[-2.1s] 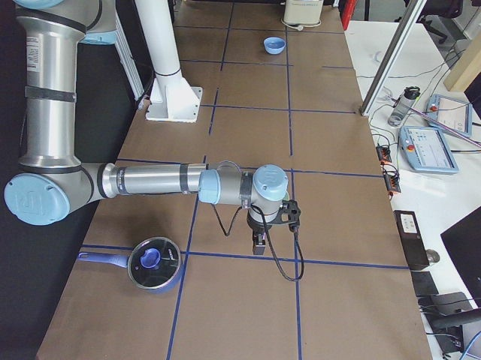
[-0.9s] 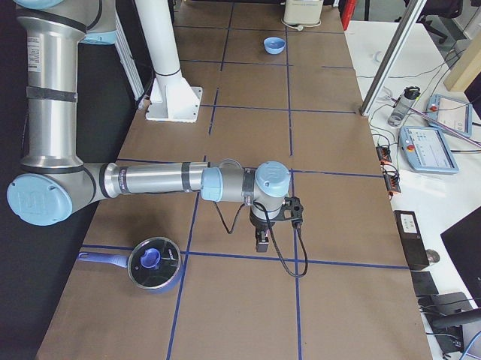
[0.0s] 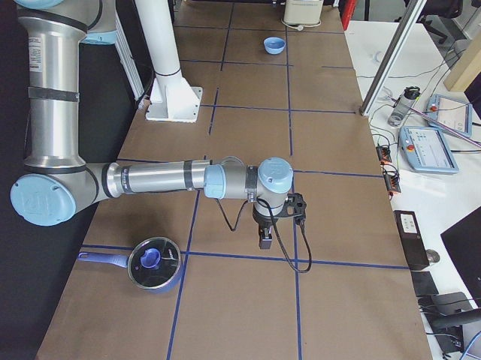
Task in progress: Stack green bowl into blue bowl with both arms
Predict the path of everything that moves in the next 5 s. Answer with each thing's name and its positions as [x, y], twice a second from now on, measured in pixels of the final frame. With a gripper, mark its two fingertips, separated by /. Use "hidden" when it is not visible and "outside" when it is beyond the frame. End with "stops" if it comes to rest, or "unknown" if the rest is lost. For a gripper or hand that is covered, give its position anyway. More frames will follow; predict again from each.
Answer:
blue bowl: [274, 46] [274, 46] [274, 46] [274, 46] [274, 50] [273, 64] [271, 78] [269, 90] [266, 98] stops
robot's left gripper: [271, 8]/[271, 14] [272, 21]/[273, 27] [270, 33]/[271, 38] [269, 41]/[270, 47] [269, 47]/[269, 48] [277, 52]/[277, 52] [270, 77]/[270, 77] [265, 88]/[266, 88] [263, 96]/[263, 97] [262, 100]/[262, 100] [262, 98]/[262, 101]

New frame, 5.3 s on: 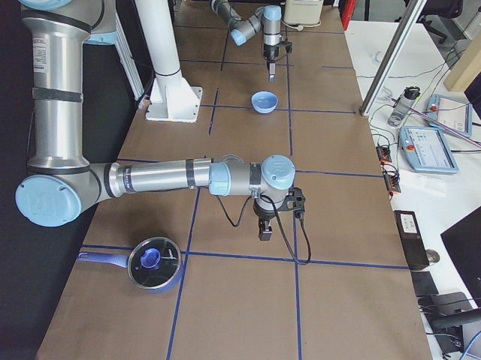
green bowl: hidden hidden hidden hidden hidden [275, 114] [271, 101] [266, 88] [265, 91] [265, 94] [265, 97]
robot's left gripper: [267, 82]/[269, 88] [273, 51]/[276, 56] [272, 38]/[274, 43] [269, 35]/[271, 40] [269, 32]/[270, 38] [269, 18]/[268, 25] [268, 11]/[266, 17] stops
robot's right gripper: [259, 211]/[261, 236] [267, 206]/[268, 229] [269, 202]/[268, 223] [271, 207]/[270, 220] [273, 195]/[273, 196] [272, 138]/[272, 138] [266, 103]/[266, 104] [262, 99]/[262, 99] [260, 102]/[259, 103] [260, 104]/[259, 105] [261, 103]/[260, 107]

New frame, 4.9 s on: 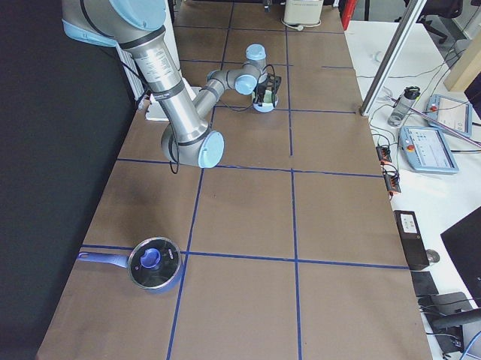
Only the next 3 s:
robot's left gripper: [268, 10]/[265, 16] [267, 10]/[264, 16] [266, 5]/[263, 12] outside/[261, 4] outside/[259, 1] stops
robot's right gripper: [261, 104]/[260, 106] [264, 95]/[259, 106] [268, 110]/[262, 127] [265, 160]/[266, 181] [254, 213]/[259, 238] [252, 221]/[257, 246] [251, 222]/[256, 247]

